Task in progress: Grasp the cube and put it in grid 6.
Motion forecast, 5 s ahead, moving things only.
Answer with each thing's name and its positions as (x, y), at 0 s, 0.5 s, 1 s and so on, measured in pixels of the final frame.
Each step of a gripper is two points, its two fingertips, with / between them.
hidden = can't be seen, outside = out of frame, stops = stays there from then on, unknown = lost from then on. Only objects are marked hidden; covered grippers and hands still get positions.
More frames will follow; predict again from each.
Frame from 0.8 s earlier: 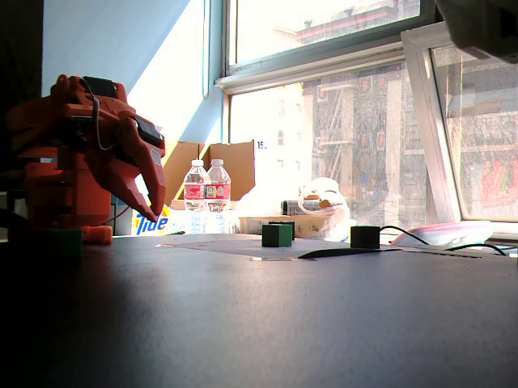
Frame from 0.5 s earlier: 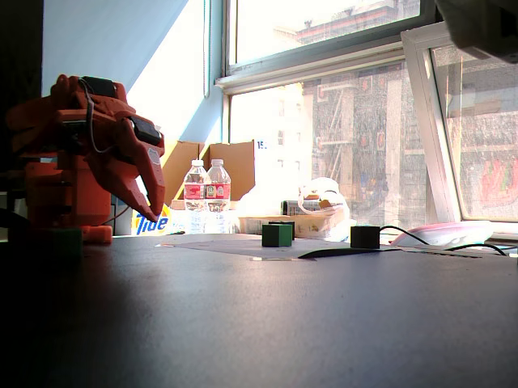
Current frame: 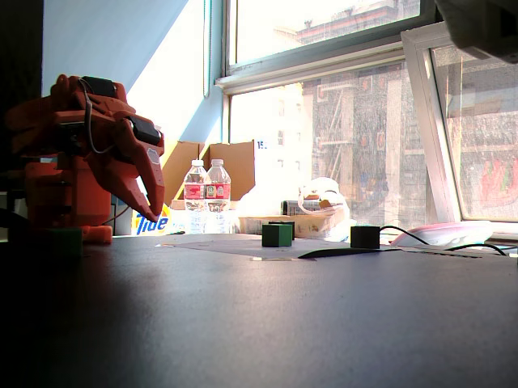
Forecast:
green cube: (66, 243) (66, 243) (66, 243) (66, 243) (66, 243) (66, 243) (66, 243) (67, 241) (71, 230) (75, 219) (174, 184)
orange robot gripper: (155, 221)/(157, 216) (154, 222)/(157, 216) (153, 222)/(156, 217) (153, 221)/(156, 215) (139, 198)/(142, 193) (102, 162)/(104, 156) (77, 208)/(65, 205) (58, 243)/(37, 243) (62, 236)/(57, 234) (67, 229)/(78, 226) (162, 198)/(189, 186)

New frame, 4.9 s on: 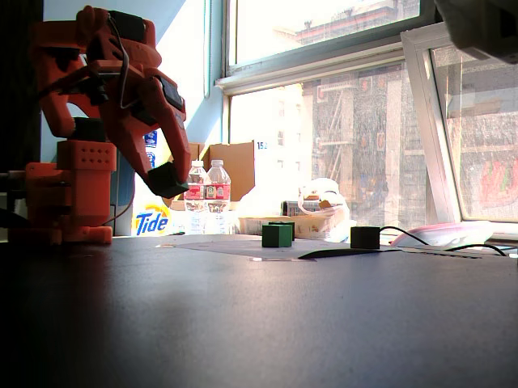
green cube: (168, 180) (211, 211) (243, 235) (245, 238) stops
orange robot gripper: (156, 194)/(183, 182) (199, 223)/(227, 215) (230, 246)/(267, 236) (227, 235)/(295, 203) (209, 202)/(279, 148) (141, 209)/(172, 181) (110, 223)/(130, 202) (102, 236)/(123, 213) stops

